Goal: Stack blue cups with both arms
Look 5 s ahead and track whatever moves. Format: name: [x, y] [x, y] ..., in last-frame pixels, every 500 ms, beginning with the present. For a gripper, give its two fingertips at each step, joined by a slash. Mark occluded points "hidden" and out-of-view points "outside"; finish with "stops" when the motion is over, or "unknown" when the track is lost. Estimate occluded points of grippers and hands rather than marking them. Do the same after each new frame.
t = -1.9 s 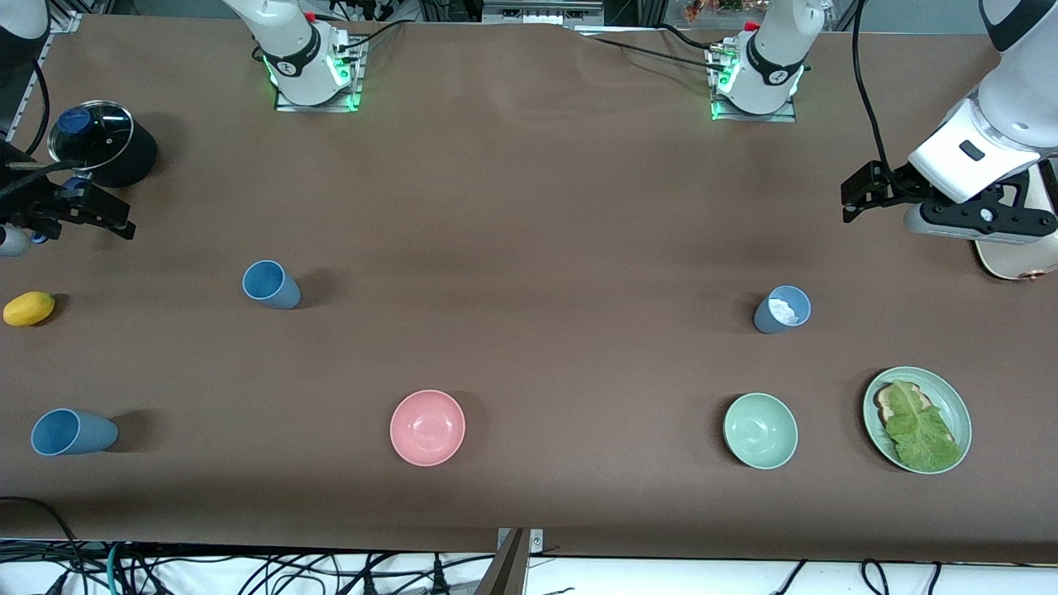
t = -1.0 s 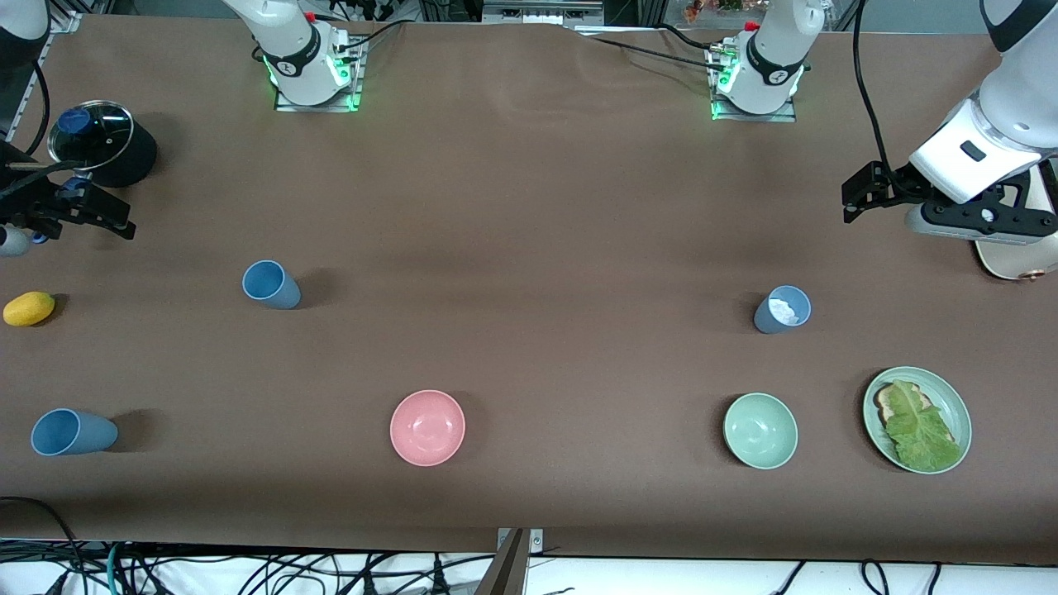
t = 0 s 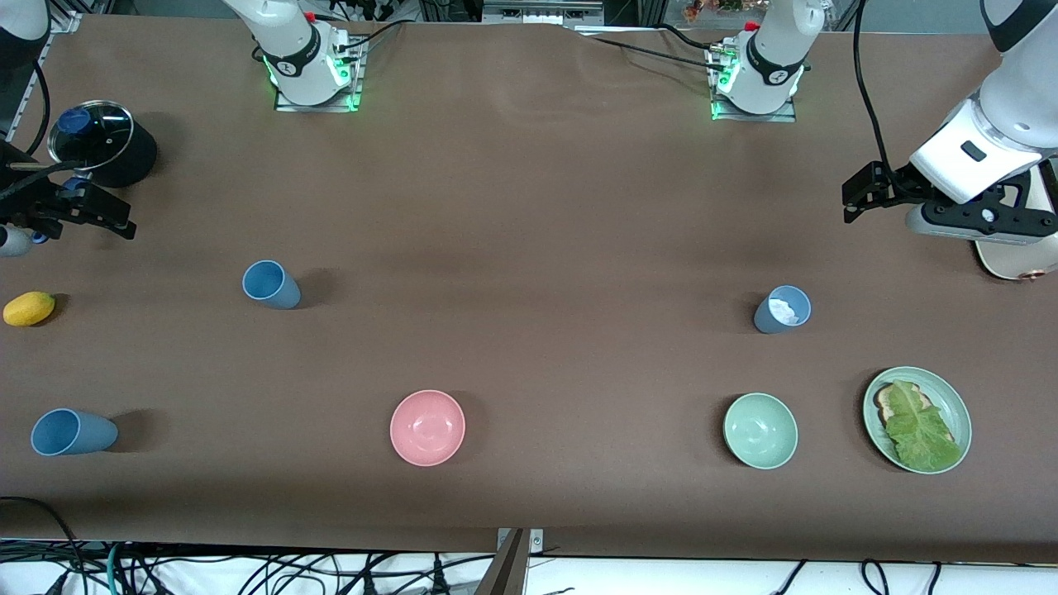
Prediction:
robot's right gripper: [62, 233]/[130, 233] [62, 233]/[130, 233] [62, 233]/[130, 233] [62, 233]/[130, 233] [62, 233]/[130, 233] [62, 233]/[130, 233] [65, 233]/[132, 233] [75, 233]/[140, 233] [123, 239]/[181, 238] [162, 269]/[214, 269] [198, 287]/[245, 286]

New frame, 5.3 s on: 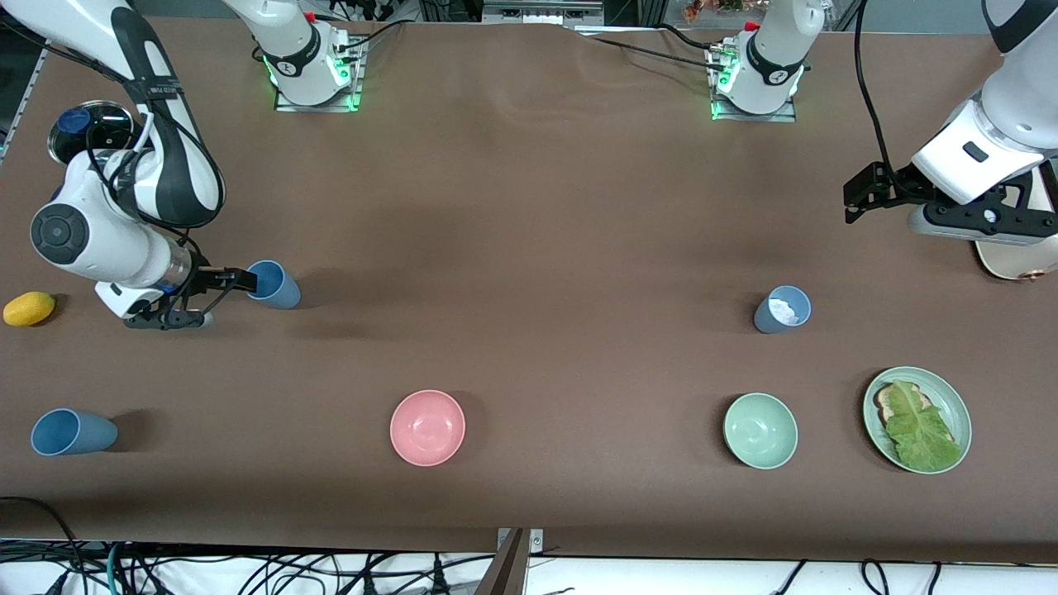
blue cup: [271, 284] [271, 284] [271, 284] [274, 284] [277, 283] [281, 283] [280, 283] [276, 283] [277, 283] [322, 278] [413, 269]
blue cup with pale interior: [782, 309] [782, 309] [782, 309] [782, 309] [782, 309] [782, 309] [782, 309] [763, 308] [686, 294] [594, 281] [565, 284]
robot's left gripper: [850, 216]/[918, 224] [851, 217]/[920, 225] [864, 226]/[931, 232] [860, 240]/[924, 244] [836, 264]/[893, 267] [802, 295]/[850, 298] [803, 305]/[830, 305] [800, 307]/[803, 307] [709, 296]/[711, 296] [595, 270]/[597, 270] [578, 283]/[600, 279]
robot's right gripper: [205, 289]/[251, 288] [215, 287]/[259, 287] [234, 283]/[257, 283] [244, 278]/[247, 279] [257, 278]/[259, 278] [257, 279]/[260, 279] [256, 280]/[259, 280] [254, 279]/[256, 279] [248, 283]/[251, 283] [300, 272]/[303, 272] [395, 257]/[398, 258]

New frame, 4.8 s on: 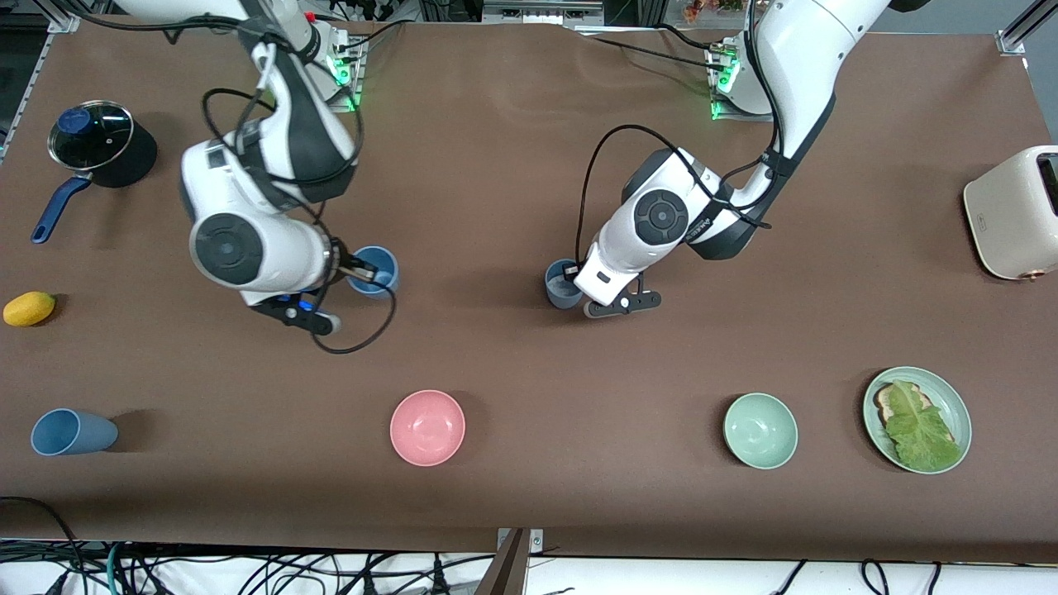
blue cup: [374, 271] [470, 266] [535, 277] [558, 278] [564, 274] stops
robot's left gripper: [581, 278]/[590, 277] [598, 273]/[643, 266] [683, 276]/[740, 275] [773, 225]/[837, 229] [841, 223]/[906, 230] [861, 213]/[927, 218] [879, 216]/[945, 223] stops
robot's right gripper: [355, 263]/[357, 264] [450, 254]/[452, 256] [523, 265]/[525, 267] [543, 266]/[545, 267] [552, 258]/[554, 259] [552, 258]/[554, 259] [531, 246]/[558, 266] [443, 247]/[490, 270] [346, 260]/[397, 276] [217, 263]/[274, 268] [121, 191]/[182, 197]

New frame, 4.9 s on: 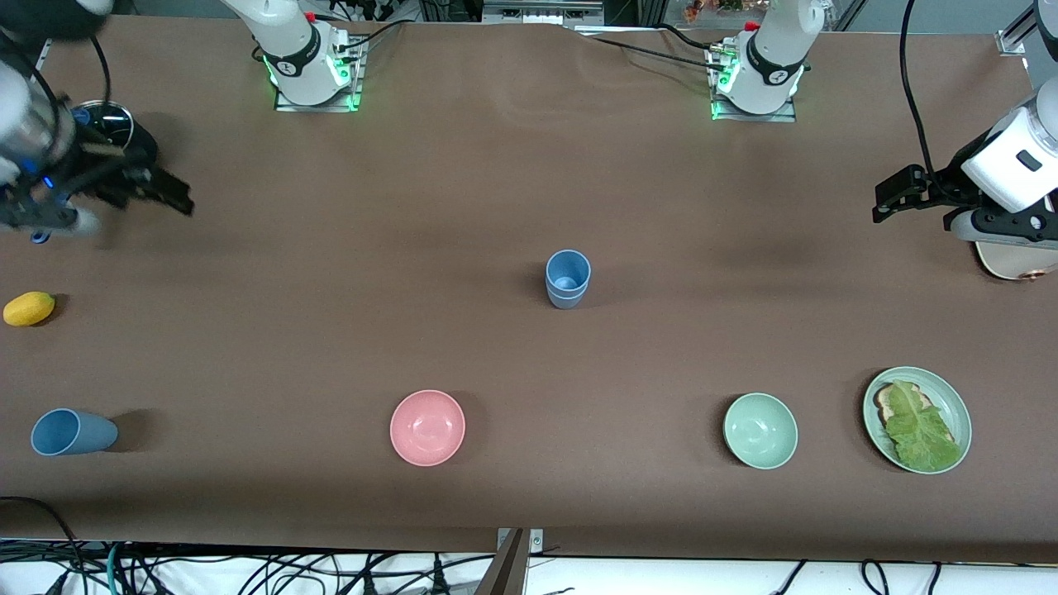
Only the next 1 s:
robot's right gripper: [128, 204]/[188, 210] [98, 165]/[161, 172] [101, 180]/[164, 187]

